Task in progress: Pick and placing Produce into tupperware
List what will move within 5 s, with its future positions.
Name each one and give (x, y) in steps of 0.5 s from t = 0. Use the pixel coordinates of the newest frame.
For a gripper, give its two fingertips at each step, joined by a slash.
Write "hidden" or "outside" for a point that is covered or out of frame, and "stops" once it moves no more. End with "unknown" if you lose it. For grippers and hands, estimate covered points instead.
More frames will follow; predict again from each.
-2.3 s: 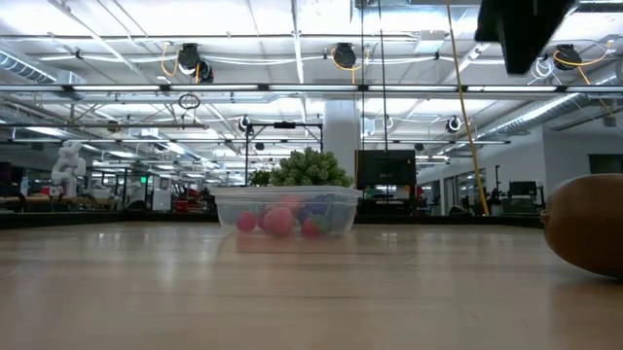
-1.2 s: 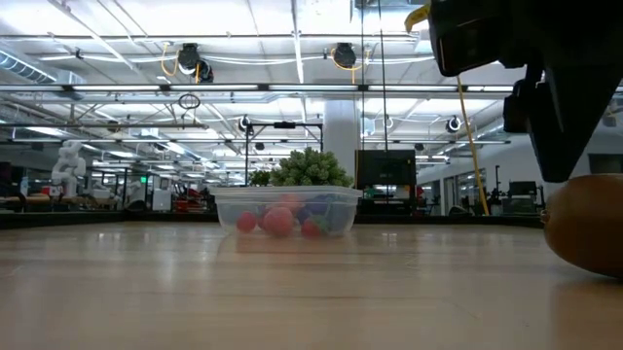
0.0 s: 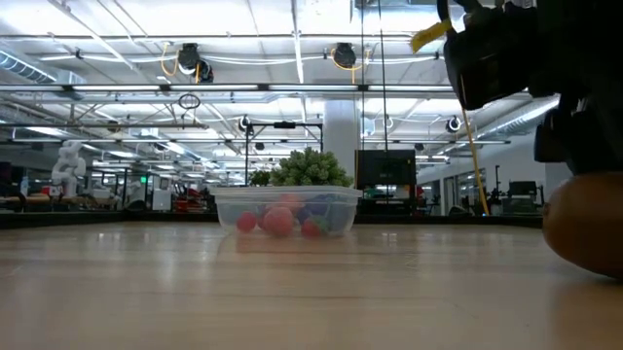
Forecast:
brown kiwi: (619, 227) (619, 227) (598, 228) (555, 219) (498, 174) (349, 96) (300, 72) (281, 97) (293, 136) (285, 153) (272, 177)
robot's right gripper: outside/(621, 234) outside (609, 216)/(586, 244) (562, 190)/(549, 219) (499, 147)/(493, 181) (354, 72)/(355, 108) (307, 52)/(308, 82) (284, 80)/(289, 100) (293, 120)/(298, 131) (289, 147)/(295, 157) (282, 155)/(287, 164)

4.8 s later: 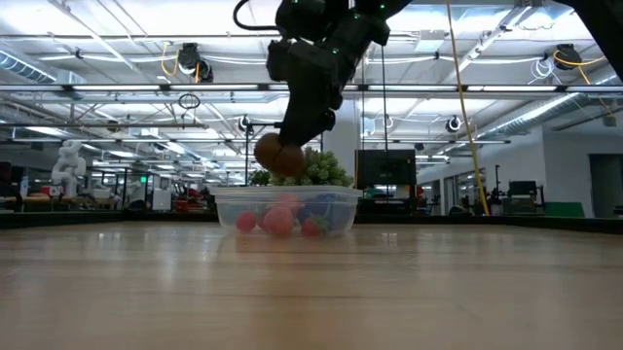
brown kiwi: (279, 155) (262, 211) stops
small round red fruit: (246, 222) (232, 223) stops
robot's left gripper: outside outside outside outside outside (153, 13)/outside (180, 52)/(182, 36) (128, 45)/(125, 24) (156, 79)/(146, 57) (168, 95)/(155, 74) (180, 105)/(171, 86)
robot's right gripper: (281, 142)/(286, 152) (283, 171)/(287, 179) (274, 113)/(277, 124) outside outside (454, 10)/(440, 33) (446, 56)/(443, 69) (519, 16)/(506, 37) (498, 52)/(486, 71) (494, 59)/(479, 78) (495, 62)/(479, 79)

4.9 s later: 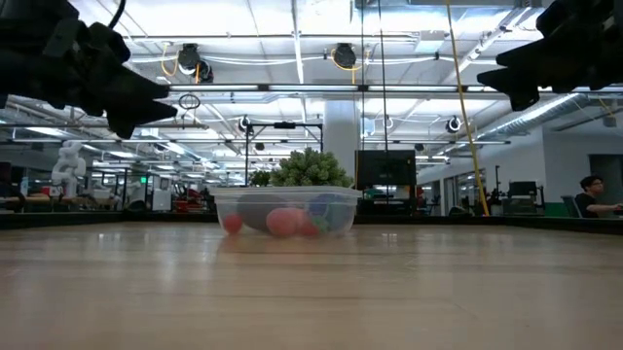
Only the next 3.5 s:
robot's left gripper: (177, 110)/(167, 92) (177, 75)/(165, 55) (155, 87)/(141, 69) (154, 92)/(144, 76) (151, 96)/(141, 75) stops
robot's right gripper: (497, 61)/(479, 78) (503, 62)/(487, 79) (501, 73)/(485, 89) (501, 81)/(485, 95) (500, 74)/(485, 92) stops

